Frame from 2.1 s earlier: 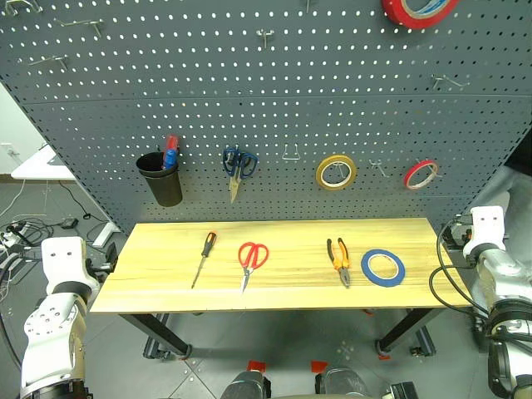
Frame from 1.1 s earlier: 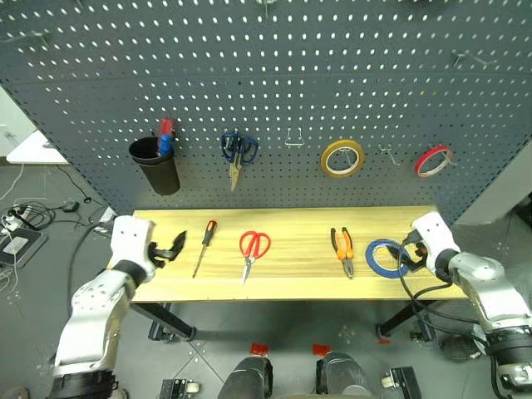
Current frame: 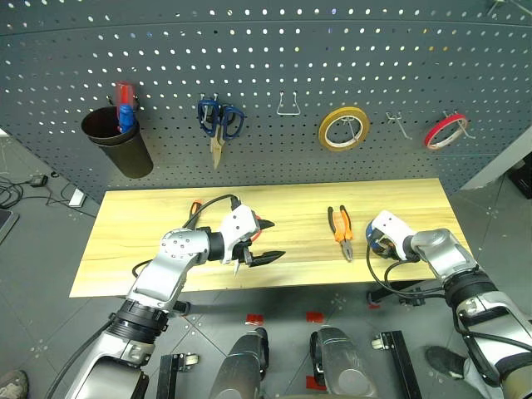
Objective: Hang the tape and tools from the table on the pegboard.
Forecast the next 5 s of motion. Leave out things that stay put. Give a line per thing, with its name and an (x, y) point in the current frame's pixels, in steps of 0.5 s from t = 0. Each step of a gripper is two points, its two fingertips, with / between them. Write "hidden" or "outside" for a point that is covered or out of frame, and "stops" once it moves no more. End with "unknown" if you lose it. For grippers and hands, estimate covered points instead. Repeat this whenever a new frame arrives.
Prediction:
blue tape roll: (387, 239) (400, 192) (409, 141) (392, 130) (383, 126) (380, 129) (381, 131) (381, 130) (382, 130) (381, 130) (387, 129)
orange and black pliers: (342, 232) (341, 230) (339, 228) (337, 228) (335, 228) (334, 228) (333, 228) (307, 163) (280, 98) (249, 38) (263, 52)
left gripper: (286, 253)/(275, 224) (299, 223)/(284, 195) (312, 194)/(292, 165) (304, 204)/(283, 175) (248, 262)/(234, 234) (245, 257)/(232, 228) (244, 254)/(232, 224) (233, 233)/(216, 209) (222, 212)/(199, 193) (216, 193)/(188, 179) (219, 188)/(191, 175)
right gripper: (373, 251)/(385, 239) (382, 211)/(389, 204) (386, 167)/(393, 162) (369, 165)/(380, 160) (323, 226)/(347, 220) (326, 230)/(344, 226) (329, 234)/(341, 231) (303, 175)/(315, 172) (278, 116)/(289, 113) (247, 63)/(258, 60) (261, 76)/(272, 73)

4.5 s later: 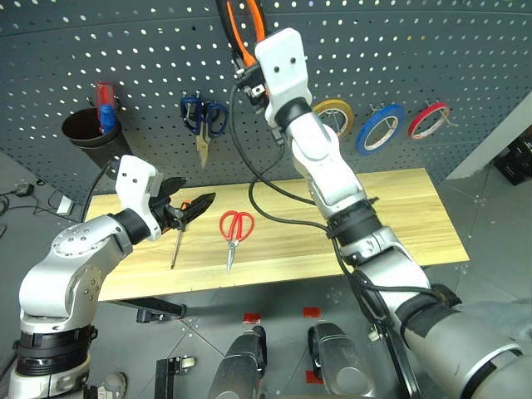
blue tape roll: (381, 130) (387, 129) (392, 128) (393, 127) (391, 127) (388, 127) (386, 132) (382, 134) stops
orange and black pliers: (249, 38) (263, 52) (278, 66) (282, 73) (284, 80) (284, 82) (284, 88) (279, 93) stops
red-handled scissors: (235, 235) (237, 233) (239, 230) (239, 230) (239, 230) (239, 230) (239, 232) (233, 232) (218, 184) (211, 135) (212, 134)
left gripper: (216, 193)/(188, 179) (219, 188)/(191, 175) (222, 184)/(194, 170) (227, 192)/(197, 180) (228, 219)/(197, 212) (235, 245)/(210, 242) (237, 248)/(224, 245) (228, 247)/(220, 245) (213, 203)/(205, 201) (205, 157)/(198, 155) (210, 177)/(192, 173)
right gripper: (247, 63)/(258, 60) (261, 76)/(272, 73) (276, 89)/(286, 86) (272, 108)/(297, 104) (271, 168)/(303, 156) (271, 230)/(296, 209) (271, 237)/(294, 216) (267, 234)/(289, 207) (256, 233)/(276, 195) (240, 214)/(261, 170) (233, 183)/(263, 147)

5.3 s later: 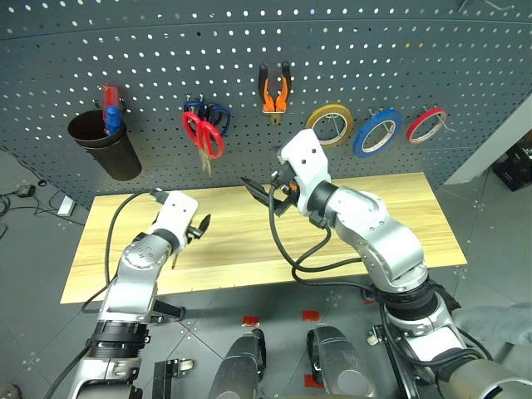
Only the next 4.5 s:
blue tape roll: (378, 133) (380, 125) (377, 116) (378, 116) (366, 124) (349, 131) (332, 138) (329, 141) (328, 147) (336, 153)
orange and black pliers: (275, 92) (273, 82) (267, 70) (265, 71) (257, 83) (245, 95) (233, 107) (232, 111) (233, 119) (245, 128)
red-handled scissors: (204, 140) (199, 131) (184, 121) (187, 122) (183, 134) (174, 144) (165, 155) (167, 155) (171, 160) (187, 165)
black and orange screwdriver: (181, 230) (177, 227) (170, 223) (164, 215) (109, 184) (72, 127) (36, 71) (21, 98) hidden (90, 170)
left gripper: (210, 214)/(175, 209) (197, 217)/(166, 215) (190, 214)/(162, 214) (168, 206)/(159, 205) (116, 174)/(104, 173) (79, 118)/(66, 118) (42, 63)/(27, 64) (32, 92)/(13, 93) (86, 118)/(47, 116) (115, 194)/(75, 198)
right gripper: (241, 177)/(278, 153) (225, 197)/(259, 174) (216, 214)/(247, 190) (218, 208)/(249, 182) (219, 191)/(254, 155) (204, 178)/(245, 143) (189, 165)/(235, 132) (179, 165)/(222, 126) (183, 163)/(225, 125) (252, 180)/(287, 158)

